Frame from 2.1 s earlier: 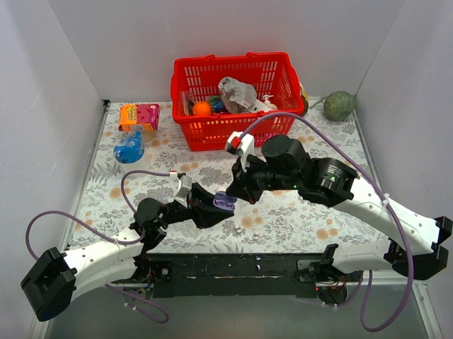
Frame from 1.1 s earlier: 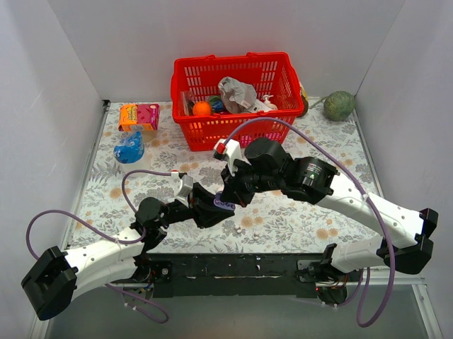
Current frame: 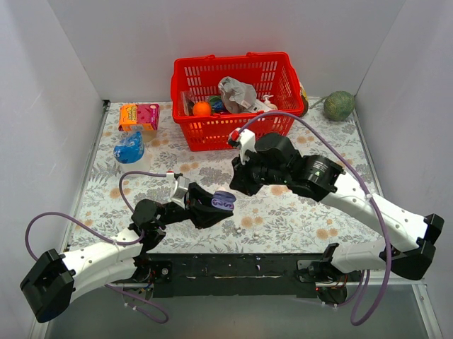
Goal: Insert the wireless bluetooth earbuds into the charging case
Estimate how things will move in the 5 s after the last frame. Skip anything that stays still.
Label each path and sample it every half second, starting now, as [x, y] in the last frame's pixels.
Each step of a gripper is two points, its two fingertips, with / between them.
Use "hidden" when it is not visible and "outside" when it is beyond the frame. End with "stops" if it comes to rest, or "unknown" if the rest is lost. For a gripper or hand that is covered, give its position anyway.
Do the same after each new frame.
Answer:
robot's right gripper: [230, 185]/[230, 185] [224, 195]/[225, 194] [225, 193]/[228, 190] [223, 200]/[234, 182] [223, 204]/[234, 186] [224, 204]/[235, 186] [226, 198]/[238, 182] [230, 188]/[230, 187] [220, 204]/[222, 199] stops

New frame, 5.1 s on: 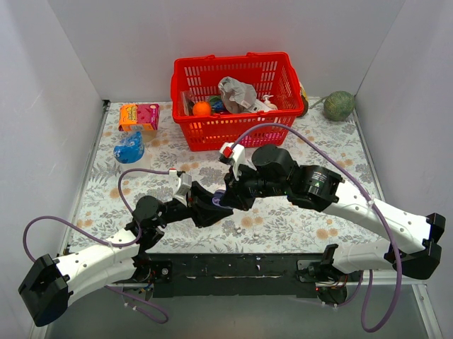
purple earbud charging case: [223, 200] [223, 201] [224, 202] [224, 202] [224, 202] [224, 201] [224, 202] [224, 202] [223, 205] [221, 212] [219, 211]
robot's left gripper: [232, 204]/[233, 211] [232, 204]/[233, 212] [232, 205]/[233, 213] [233, 206]/[233, 214] [233, 206]/[234, 214] [233, 205]/[233, 213] [233, 205]/[233, 213] [233, 205]/[233, 213] [232, 205]/[232, 214] [230, 215]/[229, 225] [229, 209]/[229, 220]
robot's right gripper: [219, 201]/[220, 201] [220, 201]/[220, 201] [221, 201]/[221, 201] [222, 202]/[222, 202] [221, 205]/[221, 205] [221, 199]/[222, 197] [221, 196]/[221, 196] [219, 201]/[219, 201] [229, 182]/[229, 182] [229, 183]/[229, 183] [223, 197]/[223, 197]

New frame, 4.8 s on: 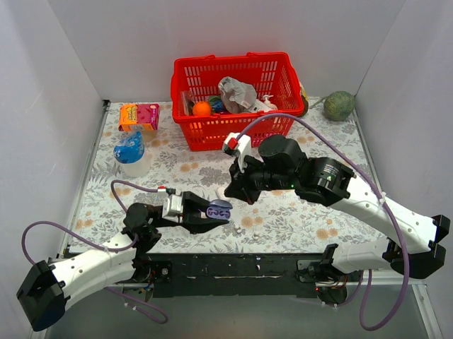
purple earbud charging case: [219, 210] [219, 213] [247, 188] [249, 188] [247, 186] [244, 187] stops
white earbud charging case: [222, 194] [222, 194] hidden [222, 194] [222, 194] [217, 198] [216, 200] [217, 201] hidden hidden hidden
robot's left gripper: [229, 210]/[229, 220] [229, 209]/[230, 219] [252, 191]/[255, 195] [252, 192]/[257, 191] [246, 187]/[262, 184] [221, 179]/[242, 177] [199, 194]/[221, 191] [199, 196]/[224, 196] [203, 200]/[227, 203] [203, 199]/[226, 204] [207, 199]/[228, 204]
robot's right gripper: [224, 193]/[224, 193] [219, 203]/[219, 203] [263, 176]/[263, 176] [272, 189]/[273, 189] [272, 191]/[274, 190] [272, 193]/[274, 193] [265, 201]/[267, 200] stops

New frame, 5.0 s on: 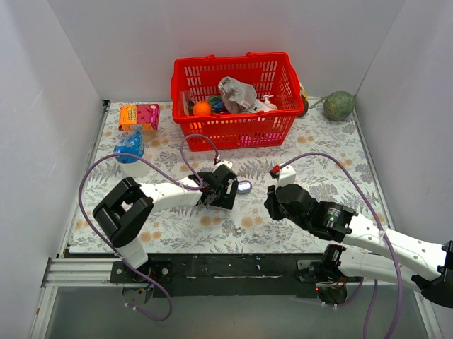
white earbud charging case: hidden hidden hidden [220, 201] [222, 200] [223, 199] [224, 198] [224, 198] [225, 198] [225, 196] [236, 186]
robot's left gripper: [207, 199]/[228, 204] [209, 199]/[227, 203] [208, 198]/[224, 202] [217, 196]/[227, 211] [223, 190]/[232, 208] [222, 191]/[232, 209] [221, 191]/[231, 209] [221, 191]/[231, 209] [222, 190]/[231, 208] [221, 189]/[231, 207] [218, 181]/[236, 203]
robot's right gripper: [265, 203]/[267, 202] [265, 203]/[268, 202] [257, 197]/[265, 193] [234, 190]/[248, 183] [221, 200]/[237, 189] [223, 199]/[239, 189] [227, 195]/[244, 186] [231, 188]/[244, 180] [227, 193]/[235, 188] [231, 191]/[231, 191] [238, 181]/[238, 181]

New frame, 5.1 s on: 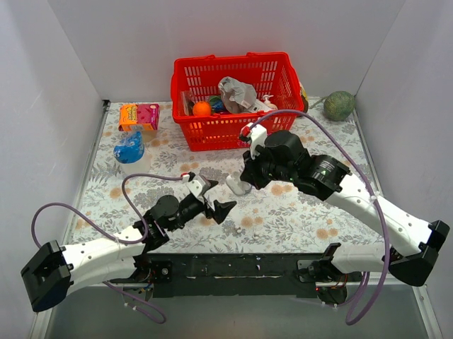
white earbud charging case: [239, 184] [240, 191] [238, 196] [234, 197] [232, 197] [231, 197] [230, 197] [228, 196] [216, 193] [207, 191] [207, 192]
robot's left gripper: [218, 182]/[237, 202] [231, 178]/[241, 202] [237, 188]/[241, 211] [239, 190]/[240, 210] [239, 194]/[240, 208] [238, 195]/[239, 209] [238, 201]/[238, 207] [236, 200]/[237, 207] [219, 195]/[221, 201] [215, 193]/[217, 199] [214, 195]/[217, 201]
robot's right gripper: [242, 176]/[242, 176] [245, 183]/[245, 183] [244, 186]/[244, 186] [240, 188]/[240, 188] [237, 190]/[237, 190] [235, 192]/[235, 192] [234, 190]/[234, 190] [230, 195]/[237, 182] [253, 187]/[260, 182] [251, 230]/[257, 227] [245, 235]/[251, 231]

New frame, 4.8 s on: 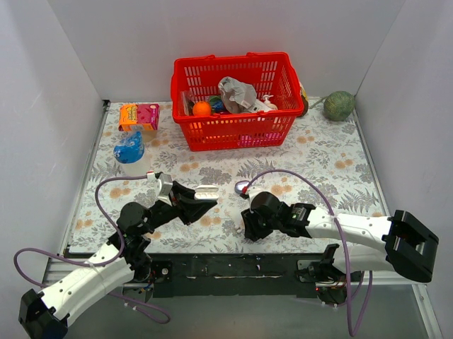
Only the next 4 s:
robot's right gripper: [245, 235]/[252, 231] [245, 236]/[252, 232] [246, 237]/[253, 233] [249, 238]/[256, 234] [251, 237]/[257, 234] [254, 237]/[259, 235] [258, 236]/[260, 236] [260, 237]/[260, 237] [264, 241]/[268, 240]

